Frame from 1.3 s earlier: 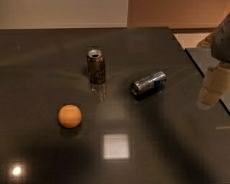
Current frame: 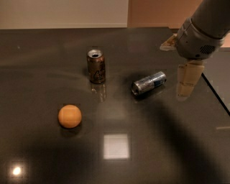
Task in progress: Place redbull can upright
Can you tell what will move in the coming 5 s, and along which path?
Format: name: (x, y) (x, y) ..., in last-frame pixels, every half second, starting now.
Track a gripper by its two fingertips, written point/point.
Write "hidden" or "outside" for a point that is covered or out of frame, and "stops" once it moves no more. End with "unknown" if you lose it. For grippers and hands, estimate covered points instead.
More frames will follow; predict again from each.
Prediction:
blue and silver Red Bull can: (149, 83) (149, 83) (149, 83) (149, 83) (149, 84) (150, 85) (155, 83) (160, 79) (161, 76) (157, 76) (155, 78)
robot gripper: (161, 48)/(181, 100) (147, 52)/(171, 99) (139, 56)/(166, 100) (133, 62)/(159, 103) (133, 73)/(152, 103) (135, 82)/(147, 100) (139, 79)/(147, 93) (144, 71)/(151, 86) (147, 64)/(152, 79) (147, 60)/(151, 75) (149, 58)/(150, 74)

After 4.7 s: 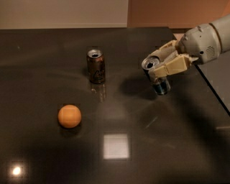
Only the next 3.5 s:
blue and silver Red Bull can: (156, 76) (154, 80) (151, 85) (146, 88) (141, 91) (139, 94) stops
robot gripper: (147, 58)/(150, 74) (149, 58)/(150, 75) (149, 61)/(149, 78) (145, 65)/(144, 83) (141, 68)/(141, 86) (139, 71)/(139, 90) stops

